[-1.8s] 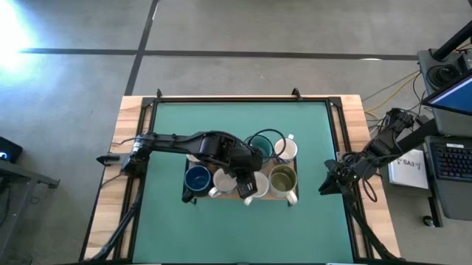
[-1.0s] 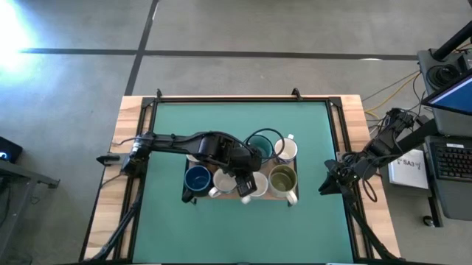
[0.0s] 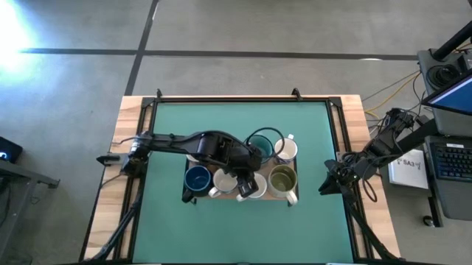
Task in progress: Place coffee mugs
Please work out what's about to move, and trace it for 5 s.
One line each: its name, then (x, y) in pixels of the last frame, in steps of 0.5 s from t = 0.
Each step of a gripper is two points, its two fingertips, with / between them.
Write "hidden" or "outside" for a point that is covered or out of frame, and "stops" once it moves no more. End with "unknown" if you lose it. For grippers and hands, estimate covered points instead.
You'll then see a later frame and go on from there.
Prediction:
robot's left gripper: (250, 172)/(252, 176) (249, 173)/(251, 176) (249, 174)/(250, 175) (251, 170)/(251, 171) (252, 169)/(253, 172) (246, 164)/(248, 168) (222, 149)/(224, 154) (195, 142)/(197, 147) (185, 142)/(186, 146) (180, 146)/(180, 151) (171, 152)/(170, 156)

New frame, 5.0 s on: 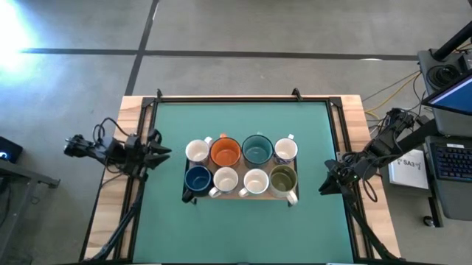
robot's left gripper: (171, 152)/(170, 156) (174, 155)/(172, 159) (179, 160)/(178, 163) stops
robot's right gripper: (319, 195)/(318, 192) (319, 195)/(318, 192) (319, 195)/(318, 192) (319, 195)/(318, 192) (319, 195)/(318, 192) (319, 195)/(318, 192) (319, 195)/(318, 192) (323, 197)/(321, 194) (333, 202)/(330, 199) (329, 204)/(326, 201) (329, 204)/(326, 201)

